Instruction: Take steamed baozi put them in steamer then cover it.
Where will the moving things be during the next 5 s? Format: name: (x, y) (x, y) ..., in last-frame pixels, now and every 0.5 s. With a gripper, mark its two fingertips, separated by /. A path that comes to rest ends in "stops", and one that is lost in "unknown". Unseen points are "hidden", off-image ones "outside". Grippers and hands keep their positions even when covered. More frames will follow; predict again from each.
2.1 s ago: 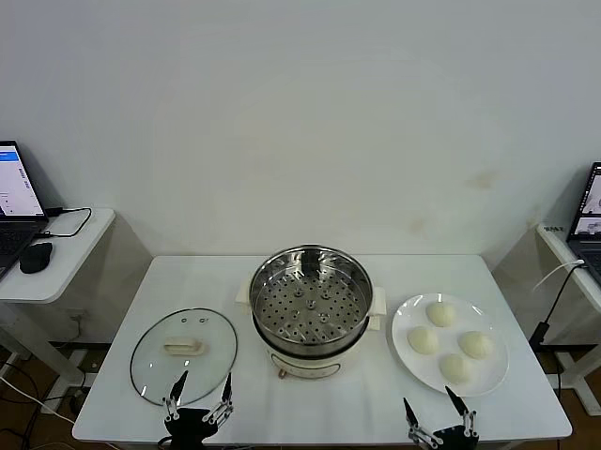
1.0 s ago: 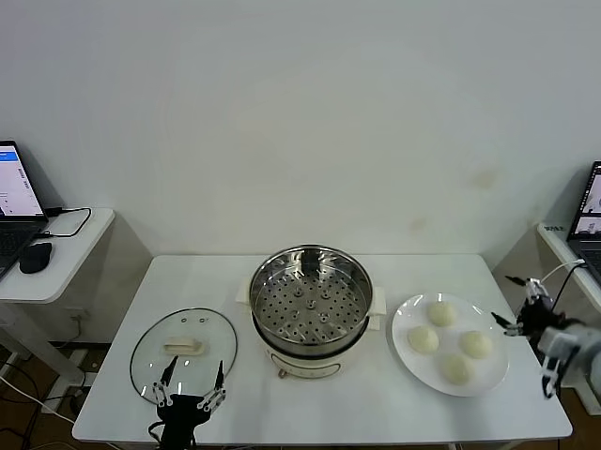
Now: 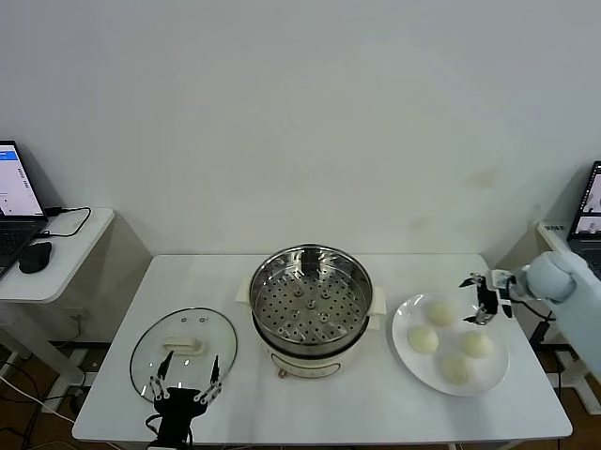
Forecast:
white baozi: (441, 313) (441, 313) (441, 313) (439, 307) (439, 280) (439, 254) (381, 232) (326, 248) (309, 267) (306, 271) (306, 271)
robot's left gripper: (174, 351)/(219, 356) (172, 351)/(217, 356) (173, 351)/(217, 356) (173, 349)/(217, 354) (173, 349)/(218, 354) (174, 351)/(219, 356) (174, 350)/(218, 353) (167, 350)/(212, 351) (165, 348)/(210, 349) (168, 346)/(212, 346) (168, 340)/(214, 342)
robot's right gripper: (456, 289)/(460, 321) (445, 295)/(453, 325) (441, 298)/(449, 326) (438, 301)/(444, 324) (447, 291)/(453, 313) (430, 234)/(437, 259) (353, 218)/(366, 242) (306, 247)/(326, 265) (297, 266)/(320, 278) (295, 257)/(325, 274) (351, 231)/(372, 263)

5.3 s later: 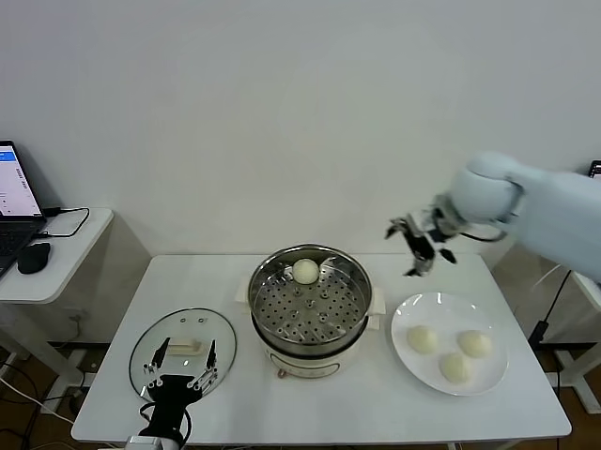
white baozi: (423, 339) (423, 339) (423, 339) (423, 339) (423, 339) (422, 334) (428, 308) (407, 258) (352, 254) (309, 276) (280, 294)
robot's left gripper: (170, 338)/(215, 341) (165, 338)/(211, 341) (159, 342)/(205, 343) (156, 342)/(202, 343) (156, 343)/(202, 345) (157, 344)/(203, 345) (157, 340)/(203, 342) (159, 337)/(206, 340) (153, 336)/(200, 338) stops
robot's right gripper: (406, 248)/(419, 285) (450, 305)/(459, 342) (443, 316)/(453, 351) (426, 319)/(435, 352) (419, 324)/(427, 353) (421, 323)/(427, 346) (432, 302)/(437, 326) (397, 237)/(401, 264) (325, 242)/(328, 269) (290, 269)/(293, 294) (280, 278)/(284, 309)

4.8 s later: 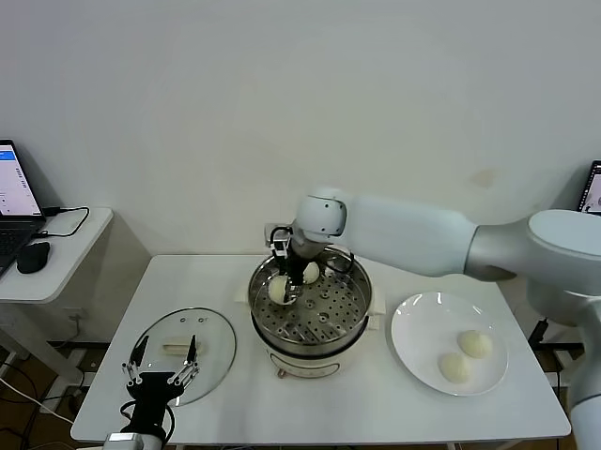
white baozi: (456, 368) (456, 368) (456, 368) (456, 368) (456, 368) (456, 368) (458, 368) (458, 367) (462, 351) (433, 329) (379, 310)
robot's right gripper: (282, 280)/(285, 305) (289, 264)/(295, 297) (361, 248)/(371, 284) (435, 288)/(448, 325) (458, 324)/(473, 361) (458, 347)/(474, 384) (456, 355)/(470, 388) (456, 357)/(466, 383) (460, 345)/(468, 368) (449, 275)/(454, 299) (365, 242)/(375, 267)

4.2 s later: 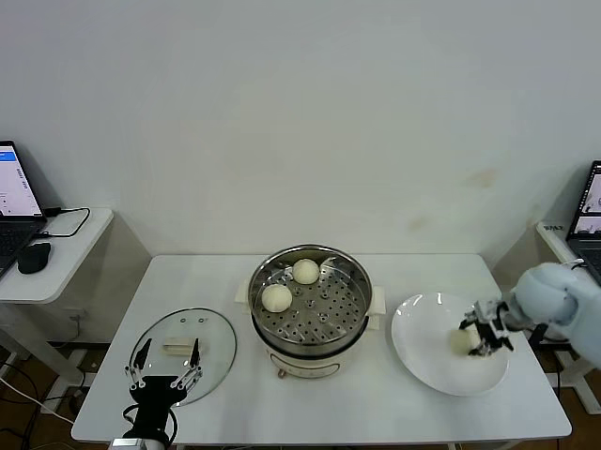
white baozi: (465, 340) (411, 321) (357, 302) (320, 296) (309, 311) (302, 320) stops
robot's left gripper: (151, 338)/(198, 339) (148, 336)/(195, 337) (142, 337)/(190, 336) (137, 337)/(186, 334) (134, 339)/(183, 336) (136, 339)/(184, 335) (139, 333)/(187, 331) (145, 330)/(193, 329) (145, 333)/(193, 333) (143, 337)/(191, 337) (142, 338)/(190, 337)
robot's right gripper: (462, 325)/(469, 348) (422, 244)/(427, 269) (338, 261)/(351, 284) (310, 293)/(330, 309) (297, 311)/(320, 321) (290, 311)/(324, 325) (320, 273)/(350, 300) (405, 268)/(422, 304) (466, 299)/(477, 335) (485, 321)/(495, 355) (480, 327)/(488, 360)

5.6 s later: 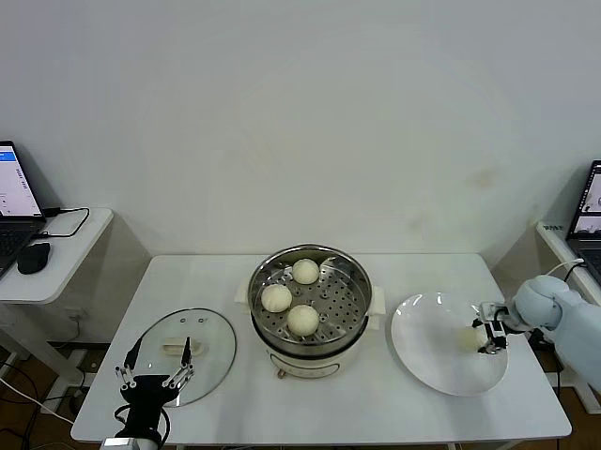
white baozi: (473, 338) (474, 312) (420, 257) (364, 266) (334, 281) (332, 290) stops
robot's left gripper: (142, 338)/(190, 337) (144, 334)/(192, 333) (144, 332)/(192, 331) (143, 331)/(191, 330) (140, 331)/(187, 329) (140, 333)/(187, 331) (139, 332)/(186, 330) (138, 334)/(186, 331) (138, 338)/(185, 333) (114, 337)/(162, 342) (120, 345)/(149, 364)
robot's right gripper: (477, 328)/(481, 351) (477, 300)/(480, 323) (421, 246)/(422, 271) (359, 251)/(360, 276) (339, 273)/(341, 297) (339, 279)/(341, 304) (339, 262)/(341, 296) (345, 231)/(333, 267) (382, 212)/(351, 239) (466, 278)/(425, 287) (510, 322)/(465, 322)

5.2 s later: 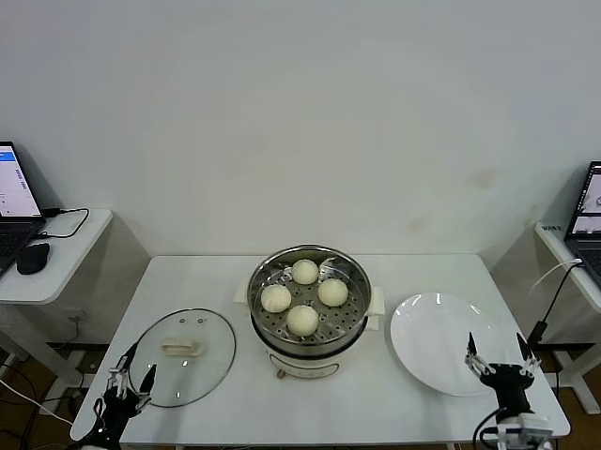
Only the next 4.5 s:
glass lid with cream handle: (183, 357) (183, 357) (183, 357) (183, 357) (182, 357) (174, 356) (157, 340) (155, 311) (212, 298) (268, 285)
robot's left gripper: (136, 342)/(156, 364) (155, 333)/(167, 356) (166, 322)/(174, 345) (176, 310)/(184, 332) (177, 316)/(182, 331) (175, 321)/(176, 324) (148, 307)/(150, 309) (139, 267)/(141, 270) (201, 248)/(203, 251) (267, 241)/(268, 244)
robot's right gripper: (517, 334)/(472, 332) (530, 351)/(483, 346) (538, 360)/(491, 355) (540, 362)/(493, 357) (538, 362)/(490, 357) (531, 358)/(483, 354) (517, 352)/(470, 351) (504, 346)/(457, 347) (487, 345)/(442, 346) (478, 346)/(434, 348)

